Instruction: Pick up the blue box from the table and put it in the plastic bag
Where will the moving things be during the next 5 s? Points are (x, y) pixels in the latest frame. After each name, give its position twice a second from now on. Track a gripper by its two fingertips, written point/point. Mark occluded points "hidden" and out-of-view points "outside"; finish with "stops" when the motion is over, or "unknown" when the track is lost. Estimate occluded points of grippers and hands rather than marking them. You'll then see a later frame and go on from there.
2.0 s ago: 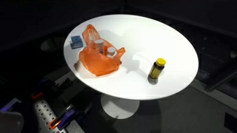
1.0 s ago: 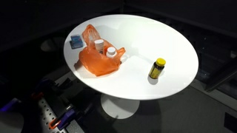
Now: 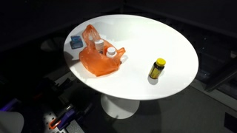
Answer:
blue box: (76, 42) (76, 42) (76, 42) (76, 42) (76, 42) (76, 42) (76, 42) (76, 42) (76, 42) (77, 42) (83, 35)
gripper: outside outside (105, 1)/(88, 6) (92, 12)/(77, 13) (87, 23)/(72, 24) (83, 32)/(69, 32) (82, 36)/(68, 37) (82, 38)/(68, 40) (84, 40)/(70, 42) (84, 43)/(74, 44) (88, 39)/(79, 40)

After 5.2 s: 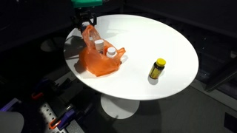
blue box: (86, 31) (98, 12) (105, 12) (105, 21) (100, 30) (94, 32) (89, 35) (88, 37) (91, 38) (92, 38) (93, 39)
gripper: (93, 33)/(83, 35) (104, 15)/(94, 17) (114, 13)/(102, 17) (113, 25)/(101, 28) (106, 33)/(95, 36) (99, 36)/(87, 38) (94, 38)/(82, 40) (95, 40)/(82, 42) (98, 41)/(85, 43) (99, 41)/(87, 44) (100, 42)/(87, 44)

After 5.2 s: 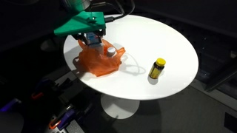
blue box: (93, 39) (92, 40) (87, 44) (87, 44) (87, 44) (87, 44) (87, 44) (87, 44) (87, 44) (87, 44) (89, 40)
gripper: (100, 42)/(87, 44) (98, 43)/(85, 44) (100, 42)/(81, 43) (97, 41)/(78, 43) (89, 41)/(70, 44) (88, 36)/(70, 39) (91, 35)/(74, 38) (91, 38)/(74, 39) (92, 39)/(75, 40) (90, 42)/(80, 43) (91, 39)/(83, 39)

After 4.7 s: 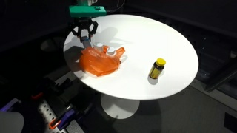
blue box: (87, 44) (92, 37) (98, 27) (102, 26) (105, 32) (104, 37) (101, 40) (102, 42) (103, 45) (103, 48) (103, 49)
slim white bottle: (99, 52) (99, 52) (99, 52) (99, 52) (99, 52) (99, 52) (97, 55) (96, 62) (96, 68) stops
gripper: (89, 42)/(82, 42) (94, 33)/(87, 35) (100, 22)/(92, 23) (105, 21)/(96, 21) (109, 28)/(100, 28) (107, 34)/(99, 34) (103, 37)/(95, 36) (104, 39)/(96, 38) (108, 41)/(101, 40) (108, 40)/(98, 39) (108, 29)/(91, 26)

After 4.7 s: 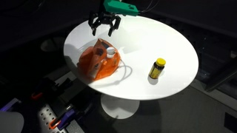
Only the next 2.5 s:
gripper: (109, 36)/(94, 35) (108, 21)/(90, 16) (112, 5)/outside outside outside outside

